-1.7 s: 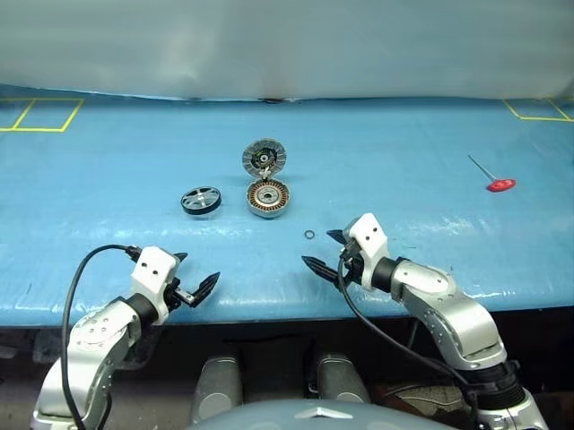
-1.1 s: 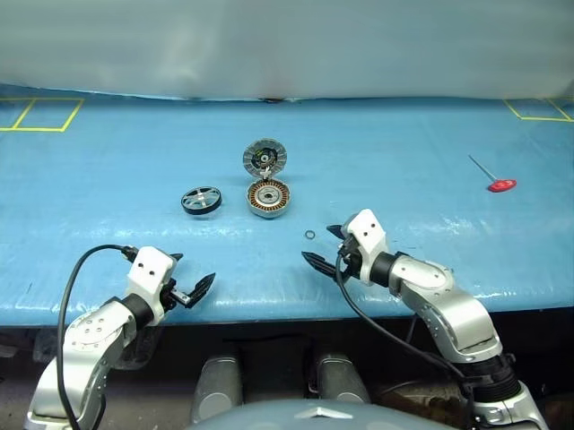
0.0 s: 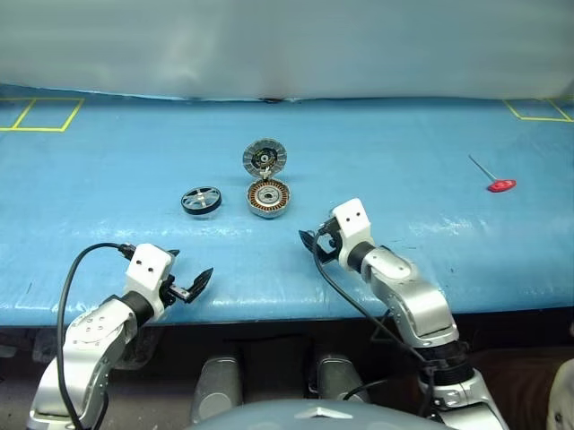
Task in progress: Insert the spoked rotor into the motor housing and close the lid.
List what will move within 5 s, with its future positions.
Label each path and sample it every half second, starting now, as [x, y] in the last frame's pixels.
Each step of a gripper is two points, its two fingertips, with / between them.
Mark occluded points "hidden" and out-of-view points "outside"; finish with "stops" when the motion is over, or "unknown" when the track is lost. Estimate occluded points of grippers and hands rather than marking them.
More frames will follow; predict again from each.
right gripper: [299, 230]/[329, 214] [273, 229]/[295, 202] [248, 228]/[260, 191] [256, 227]/[256, 188] [267, 225]/[263, 186] [269, 224]/[265, 185] [270, 222]/[266, 184] [269, 224]/[266, 184] [268, 224]/[265, 186] [267, 221]/[264, 188] [264, 219]/[262, 193]

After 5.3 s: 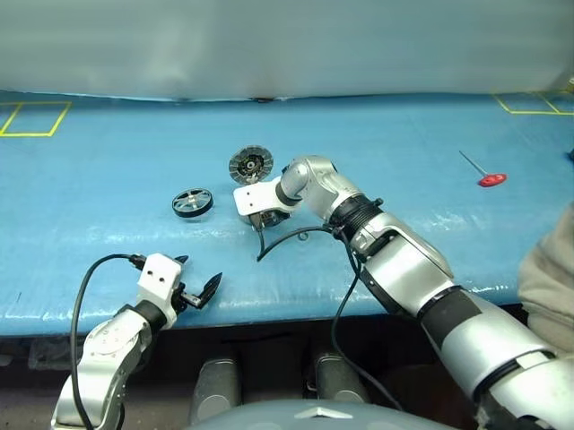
motor housing with attached lid: [255, 186] [250, 203] [249, 213] [248, 220] [239, 229] stops
left gripper: [188, 256]/[222, 272] [192, 256]/[224, 273] [194, 257]/[226, 274] [196, 258]/[228, 275] [196, 258]/[229, 275] [198, 258]/[231, 276] [198, 259]/[230, 276] [199, 260]/[230, 277] [201, 258]/[231, 275] [200, 253]/[231, 273] [200, 253]/[231, 273]
right gripper: [262, 222]/[258, 195] [259, 243]/[253, 215] [260, 254]/[252, 225] [259, 262]/[251, 232] [261, 283]/[248, 228] [261, 286]/[248, 229] [262, 277]/[250, 221] [262, 260]/[255, 205] [271, 235]/[278, 197] [287, 229]/[318, 213] [284, 234]/[312, 223]

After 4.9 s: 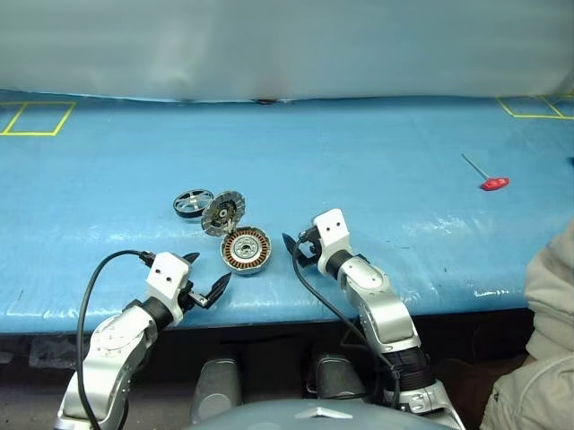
small dark washer: [303, 236] [303, 236] [304, 237] [273, 227] [248, 236] [241, 244] [242, 244] [244, 245] [244, 245] hidden hidden
right gripper: [283, 234]/[313, 221] [288, 236]/[309, 230] [300, 239]/[306, 236] [271, 226]/[276, 224] [246, 238]/[251, 233] [238, 245]/[244, 239] [236, 246]/[247, 236] [234, 247]/[249, 233] [230, 230]/[245, 218] [240, 238]/[247, 233] [242, 244]/[246, 240]

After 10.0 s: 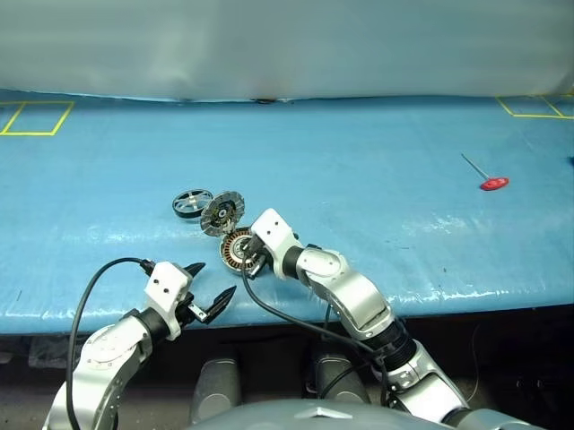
left gripper: [205, 263]/[237, 286] [205, 264]/[236, 287] [180, 256]/[212, 282] [155, 225]/[180, 251] [142, 196]/[162, 219] [160, 180]/[178, 196] [178, 186]/[190, 197] [194, 185]/[201, 191] stops

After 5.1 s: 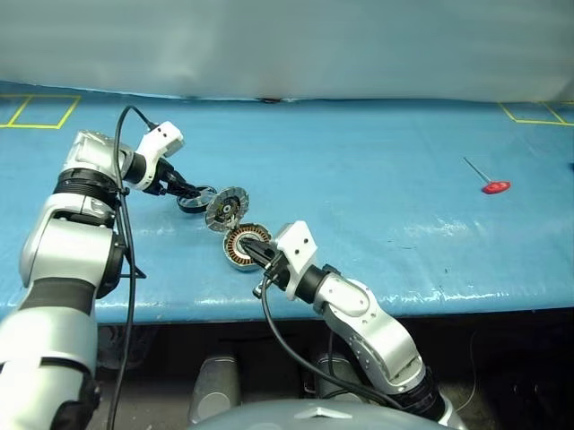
spoked rotor: [196, 200] [196, 200] [197, 200] [198, 201] [198, 202] [178, 187] [158, 172] [183, 184] [217, 207] [250, 230] [240, 239]
left gripper: [196, 189]/[202, 194] [199, 191]/[205, 197] [198, 194]/[204, 202] [202, 198]/[207, 207] [199, 197]/[204, 205] [178, 181]/[183, 190] [156, 166]/[162, 176] [178, 179]/[188, 188] [210, 202]/[222, 212] [242, 226]/[257, 236] [231, 235]/[248, 244]
right gripper: [239, 241]/[242, 237] [241, 243]/[244, 239] [242, 242]/[245, 238] [243, 242]/[246, 238] [243, 242]/[246, 238] [243, 241]/[245, 238] [242, 241]/[245, 237] [259, 242]/[261, 238] [279, 240]/[281, 237] [300, 239]/[301, 236] [294, 247]/[296, 244]

